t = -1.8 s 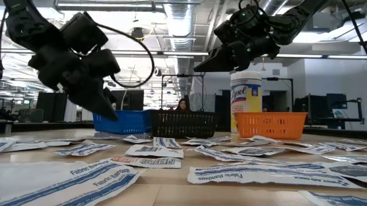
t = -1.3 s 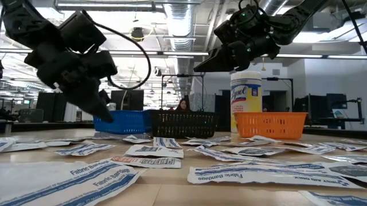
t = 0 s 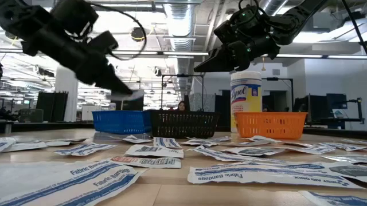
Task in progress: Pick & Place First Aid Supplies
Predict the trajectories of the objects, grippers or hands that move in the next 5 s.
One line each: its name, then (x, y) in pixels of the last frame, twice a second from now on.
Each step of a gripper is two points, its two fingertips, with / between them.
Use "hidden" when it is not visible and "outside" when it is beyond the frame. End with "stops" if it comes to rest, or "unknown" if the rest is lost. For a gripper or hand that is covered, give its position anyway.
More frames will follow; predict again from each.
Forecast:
white printed wipe packet: (54, 135) (54, 135) (54, 135) (54, 135) (54, 135) (54, 135) (54, 135) (54, 135) (54, 135) (57, 132) (70, 123)
robot's left gripper: (131, 91)/(131, 91) (118, 99)/(118, 99) (111, 118)/(111, 118) (114, 114)/(116, 115) (132, 88)/(132, 87) (96, 117)/(93, 113) (31, 141)/(23, 139) (80, 130)/(79, 131) (92, 126)/(90, 127) (73, 135)/(69, 137) (84, 135)/(83, 135)

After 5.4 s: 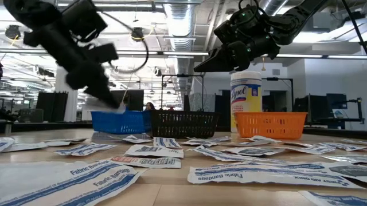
white printed wipe packet: (106, 106) (114, 108) hidden hidden hidden hidden hidden hidden hidden hidden hidden
flat white packet: (62, 142) (62, 142) (62, 142) (62, 142) (62, 142) (62, 142) (62, 142) (63, 140) (71, 141) (80, 142) (82, 142)
robot's left gripper: (118, 105)/(118, 105) (127, 110)/(128, 110) (137, 119)/(139, 118) (136, 119)/(141, 117) (147, 78)/(147, 75) (97, 107)/(90, 102) (95, 131)/(87, 127) (88, 144)/(80, 143) (99, 133)/(99, 133) (118, 113)/(118, 113) (87, 136)/(83, 135)

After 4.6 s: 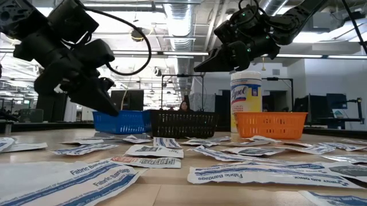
orange and white ointment packet: (119, 137) (119, 137) (119, 137) (119, 137) (119, 137) (119, 137) (119, 137) (121, 137) (123, 137) (124, 136) (128, 135)
robot's left gripper: (116, 114)/(115, 114) (85, 136)/(79, 135) (94, 132)/(86, 132) (96, 138)/(88, 139) (96, 140)/(96, 140) (112, 130)/(111, 131) (118, 128)/(110, 131) (122, 137)/(113, 139) (125, 136)/(120, 137) (126, 134)/(125, 135) (125, 133)/(125, 133)

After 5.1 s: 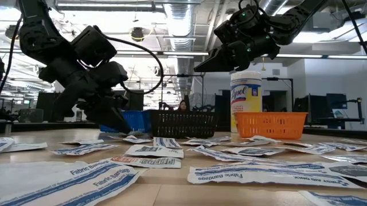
orange and white ointment packet: (128, 134) (144, 84) (153, 53) (156, 67) (161, 94) hidden hidden hidden hidden hidden hidden
black plastic basket: (183, 124) (190, 124) stops
robot's left gripper: (128, 130)/(128, 130) (142, 68)/(142, 68) (150, 44)/(150, 44) (153, 58)/(153, 58) (153, 57)/(153, 57) (153, 57)/(153, 57) (153, 57)/(153, 57) (153, 53)/(153, 53) (152, 50)/(152, 50) (152, 52)/(152, 51) (158, 55)/(158, 56)
robot's right gripper: (195, 69)/(194, 69) (191, 60)/(190, 61) (165, 54)/(164, 53) (155, 62)/(154, 62) (155, 67)/(155, 67) (166, 86)/(166, 85) (176, 89)/(177, 89) (168, 116)/(172, 118) (169, 118)/(173, 120) (173, 121)/(175, 121) (186, 72)/(188, 75)

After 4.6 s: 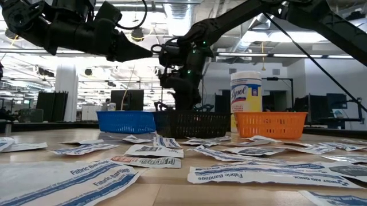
blue plastic basket: (127, 122) (127, 122) (127, 122) (127, 122) (123, 122) (120, 122) stops
robot's left gripper: (152, 55)/(152, 55) (162, 59)/(162, 60) (172, 97)/(171, 97) (168, 125)/(166, 125) (163, 133)/(161, 133) (161, 132)/(161, 132) (165, 123)/(165, 123) (170, 102)/(170, 102) (175, 94)/(175, 94) (176, 92)/(176, 92) (179, 89)/(179, 89)
robot's right gripper: (177, 119)/(179, 120) (189, 63)/(191, 65) (217, 54)/(219, 57) (217, 58)/(219, 60) (218, 66)/(220, 68) (218, 66)/(220, 68) (218, 66)/(220, 68) (203, 86)/(204, 85) (193, 100)/(192, 95) (184, 89)/(183, 83) (186, 90)/(185, 88)

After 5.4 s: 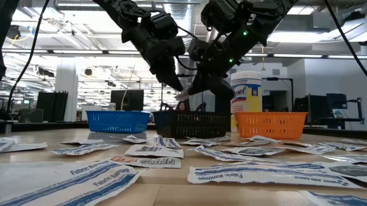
orange and white ointment packet: (181, 97) (207, 69) (207, 67) (203, 71) (206, 75) (208, 79) (208, 77) (208, 73) (208, 74) (236, 81) (259, 106)
robot's left gripper: (179, 90)/(179, 89) (180, 90)/(180, 90) (191, 81)/(191, 81) (198, 75)/(198, 74) (200, 73)/(200, 73) (205, 74)/(205, 74) (206, 73)/(205, 73) (206, 74)/(205, 74) (205, 75)/(204, 75) (199, 81)/(199, 82) (198, 81)/(198, 82)
robot's right gripper: (189, 93)/(189, 93) (217, 63)/(217, 63) (214, 72)/(214, 73) (208, 76)/(208, 76) (211, 80)/(211, 80) (211, 80)/(211, 80) (210, 77)/(210, 77) (206, 72)/(206, 72) (206, 71)/(206, 71) (237, 81)/(237, 81) (262, 108)/(262, 108)

